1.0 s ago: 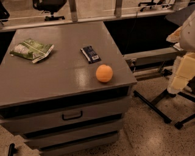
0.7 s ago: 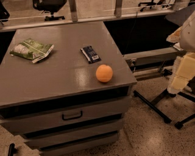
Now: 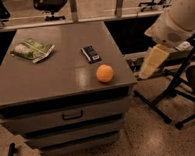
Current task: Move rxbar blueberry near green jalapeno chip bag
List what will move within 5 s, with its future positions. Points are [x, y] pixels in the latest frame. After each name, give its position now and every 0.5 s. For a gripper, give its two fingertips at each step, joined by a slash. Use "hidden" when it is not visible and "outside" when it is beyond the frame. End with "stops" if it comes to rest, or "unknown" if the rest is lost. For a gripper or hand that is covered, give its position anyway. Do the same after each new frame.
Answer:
dark blue snack bar: [90, 55] [90, 55] [90, 55] [90, 55] [90, 55] [90, 55] [90, 52] [93, 55] [104, 60] [107, 61] [104, 59]
robot gripper with yellow fingers: [143, 77]/[142, 71] [119, 66]/[121, 61] [96, 60]/[99, 55] [88, 59]/[92, 53] [85, 62]/[90, 54] [86, 61]/[92, 53] [89, 57]/[93, 52] [92, 60]/[96, 54] [104, 65]/[107, 59] [107, 65]/[110, 59] [105, 64]/[108, 57]

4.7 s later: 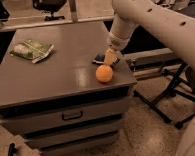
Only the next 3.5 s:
dark blue snack bar: [106, 61] [103, 58] [97, 54] [85, 51] [73, 51] [64, 52] [61, 53] [62, 55]
robot gripper with yellow fingers: [107, 65]/[110, 58] [104, 63]/[106, 56] [99, 59]/[101, 52] [87, 56]/[89, 50] [76, 56]/[78, 50] [66, 57]/[69, 51] [64, 58]/[66, 50] [63, 58]/[65, 49]

